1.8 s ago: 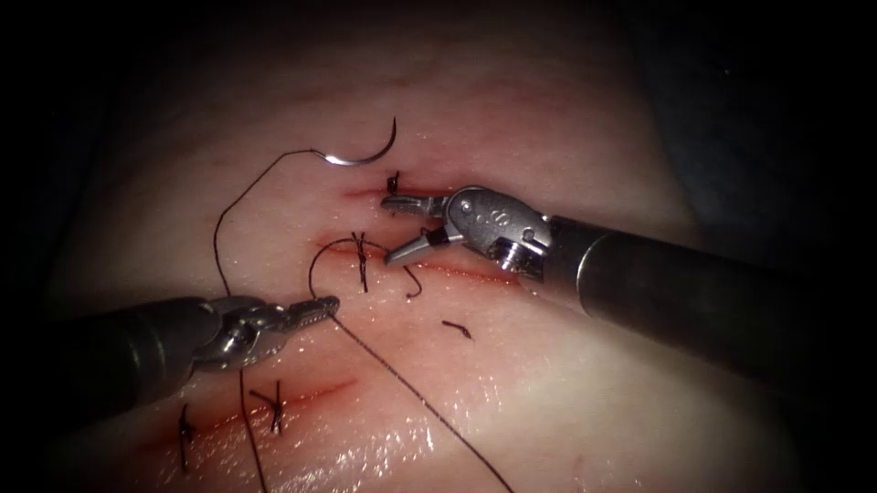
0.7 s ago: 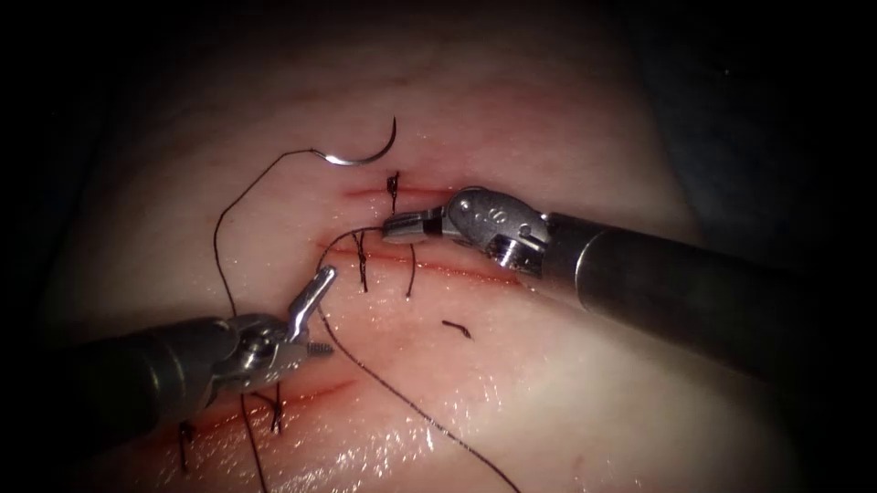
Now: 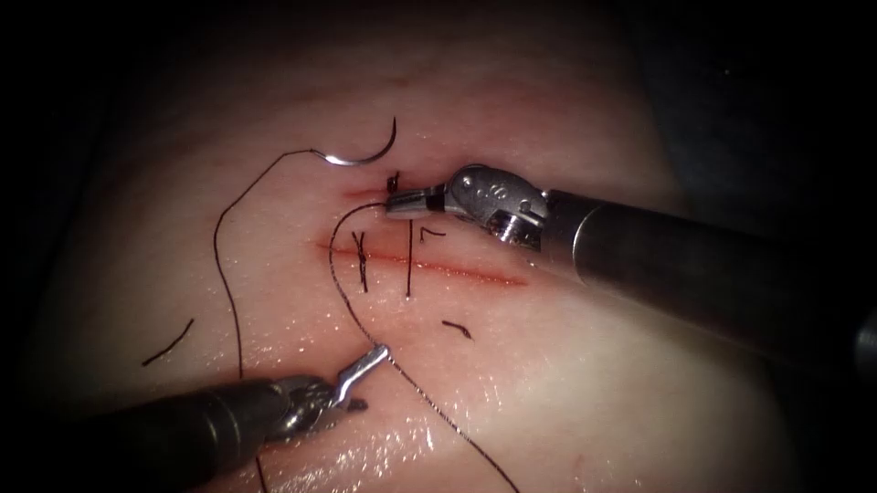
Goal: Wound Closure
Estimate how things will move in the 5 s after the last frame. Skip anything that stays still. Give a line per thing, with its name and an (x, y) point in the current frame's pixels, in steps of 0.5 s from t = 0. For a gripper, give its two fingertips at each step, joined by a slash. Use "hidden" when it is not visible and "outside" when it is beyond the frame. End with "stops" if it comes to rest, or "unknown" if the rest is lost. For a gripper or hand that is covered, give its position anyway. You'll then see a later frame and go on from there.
black suture thread: (332, 312) (331, 312) (322, 316) (306, 316) (296, 312) (300, 310) (305, 309) (308, 308) (324, 308) (326, 311) (330, 311)
left gripper: (385, 349)/(364, 405) (435, 362)/(412, 411) (406, 363)/(408, 370) (302, 333)/(305, 340) (255, 297)/(257, 304) (265, 281)/(267, 288) (274, 265)/(276, 272) (285, 247)/(286, 253) (340, 249)/(342, 254) (349, 245)/(351, 250) (368, 261)/(369, 268)
right gripper: (386, 203)/(388, 211) (386, 203)/(388, 211) (391, 210)/(392, 218) (409, 220)/(411, 243) (406, 202)/(410, 259) (363, 205)/(366, 243) (319, 208)/(321, 227) (295, 212)/(297, 222) (286, 214)/(289, 225) (285, 215)/(288, 226) (280, 194)/(291, 233)

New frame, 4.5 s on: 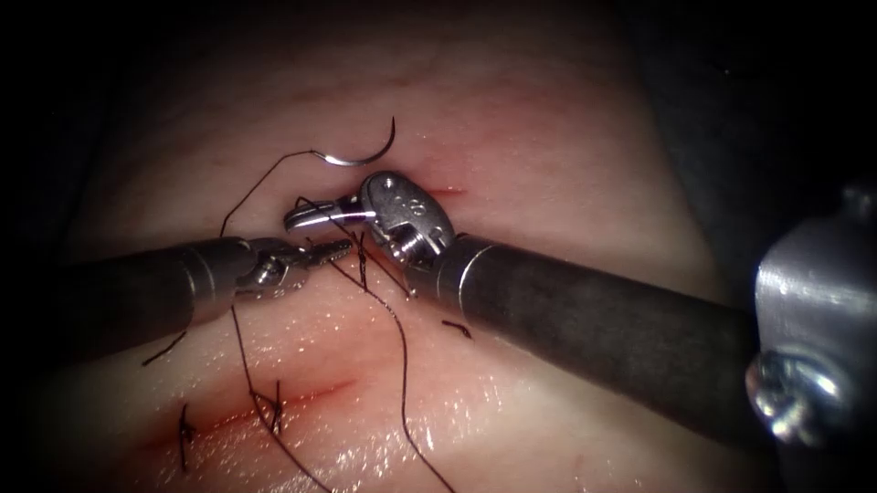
left gripper: (348, 244)/(349, 249) (367, 260)/(368, 267) (376, 284)/(377, 290) (365, 278)/(366, 285) (345, 248)/(346, 257) (325, 218)/(326, 229) (327, 184)/(327, 193) (335, 175)/(335, 184) (346, 192)/(345, 201) (356, 237)/(354, 247) (359, 221)/(358, 231)
right gripper: (285, 216)/(288, 226) (280, 196)/(291, 233) (305, 190)/(310, 241) (325, 204)/(325, 258) (328, 225)/(330, 280) (332, 246)/(336, 301) (328, 267)/(340, 322) (332, 283)/(349, 337) (343, 283)/(364, 335) (362, 246)/(380, 296) (369, 237)/(386, 287)

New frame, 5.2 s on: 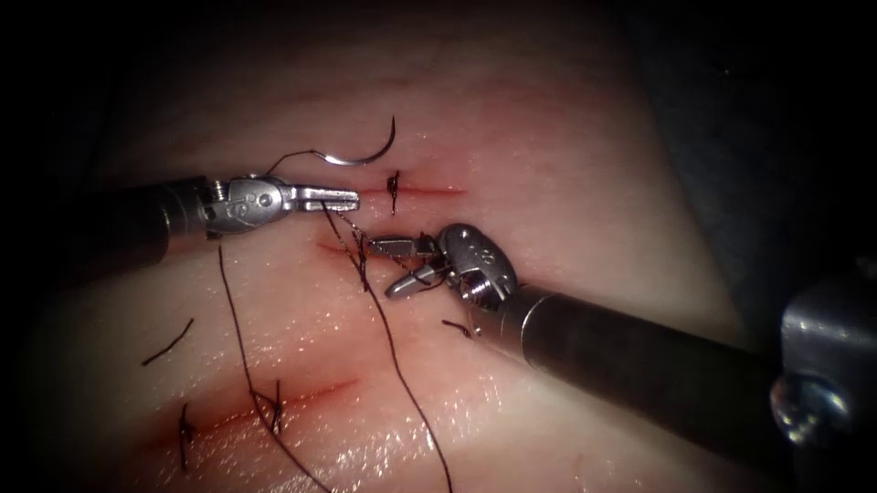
black suture thread: (333, 311) (338, 309) (340, 313) (341, 315) (343, 317) (343, 318) (343, 320) (347, 321) (354, 322) (359, 324) (364, 324)
left gripper: (358, 196)/(358, 205) (383, 187)/(382, 196) (385, 207)/(382, 216) (389, 225)/(388, 234) (397, 242)/(396, 251) (386, 259)/(383, 268) (384, 279)/(380, 290) (393, 291)/(390, 302) (409, 292)/(408, 301) (416, 289)/(416, 297) (435, 283)/(436, 291)
right gripper: (367, 244)/(386, 294) (366, 245)/(383, 292) (368, 227)/(382, 270) (376, 228)/(386, 263) (381, 230)/(388, 256) (377, 234)/(383, 262) (374, 245)/(382, 274) (377, 251)/(384, 278) (384, 248)/(384, 278) (409, 247)/(393, 280) (452, 248)/(428, 277)

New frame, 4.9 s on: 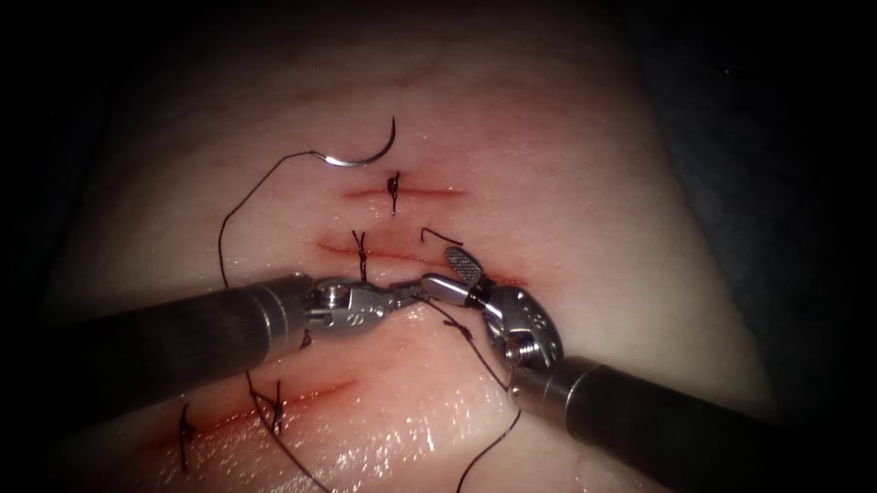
black suture thread: (363, 325) (367, 320) (364, 318) (357, 316) (350, 303) (344, 283) (340, 265) (338, 254) (336, 244) (345, 254) (343, 279)
left gripper: (430, 285)/(432, 293) (452, 275)/(454, 283) (444, 270)/(445, 279) (407, 236)/(407, 245) (398, 172)/(398, 181) (409, 89)/(409, 97) (418, 22)/(418, 30) outside outside (428, 66)/(428, 74) (399, 135)/(395, 145)
right gripper: (448, 251)/(423, 281) (470, 238)/(448, 262) (452, 223)/(447, 229) (436, 243)/(430, 248) (422, 274)/(417, 280) (412, 314)/(406, 319) (403, 346)/(397, 351) (403, 348)/(397, 352) (403, 350)/(397, 354) (401, 353)/(378, 379) (412, 385)/(382, 434)

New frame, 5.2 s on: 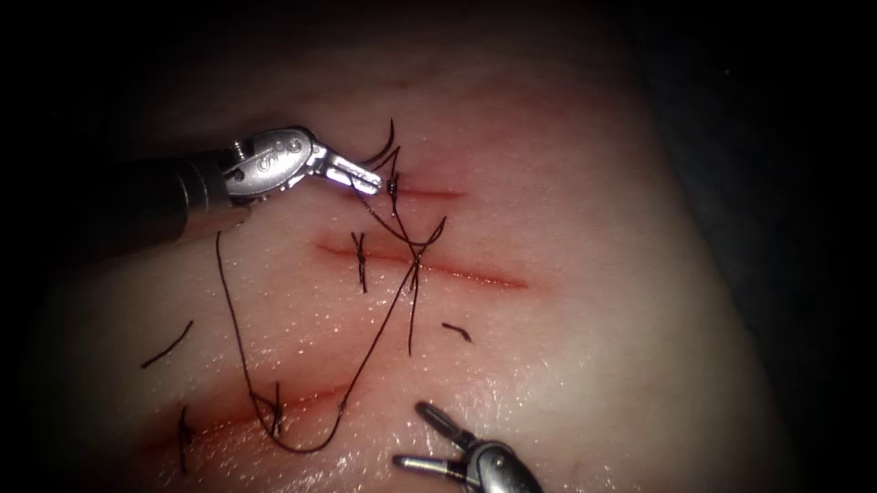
black suture thread: (337, 289) (329, 296) (327, 297) (327, 299) (327, 294) (329, 291) (331, 288) (333, 285) (328, 286) (322, 288) (317, 290)
left gripper: (380, 181)/(374, 192) (346, 232)/(339, 244) (333, 248)/(326, 259) (324, 237)/(318, 248) (316, 196)/(309, 208) (317, 176)/(311, 187) (321, 161)/(317, 171) (325, 145)/(322, 155) (326, 139)/(323, 148) (326, 135)/(323, 144) (326, 130)/(323, 140)
right gripper: (419, 405)/(393, 460) (463, 306)/(447, 367) (434, 241)/(417, 298) (414, 304)/(402, 359) (416, 334)/(412, 390) (396, 332)/(397, 385) (371, 326)/(377, 376) (346, 321)/(356, 367) outside outside outside

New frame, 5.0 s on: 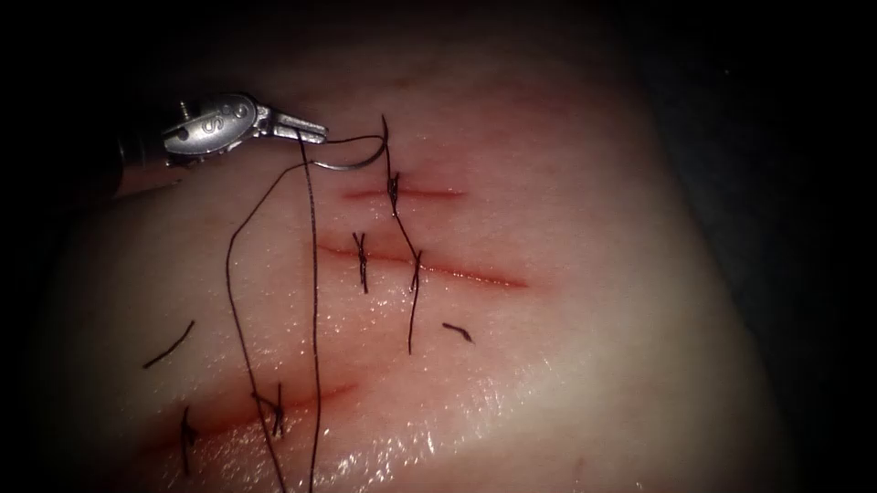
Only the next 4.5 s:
black suture thread: (317, 290) (346, 294) (369, 300) (353, 310) (351, 320) (360, 330) (367, 338) (370, 337) (371, 327) (371, 322)
left gripper: (326, 130)/(323, 140) (310, 139)/(307, 148) (306, 165)/(303, 176) (265, 188)/(262, 199) (268, 229)/(264, 240) (325, 283)/(322, 295) (364, 322)/(361, 334) (377, 319)/(375, 331) (371, 275)/(369, 285) (367, 252)/(364, 262)
right gripper: outside outside (462, 352)/(465, 424) (568, 350)/(583, 419) (574, 294)/(579, 351) (463, 277)/(464, 299) (387, 249)/(387, 257) (352, 219)/(352, 228) (353, 208)/(353, 218) (362, 211)/(363, 220)

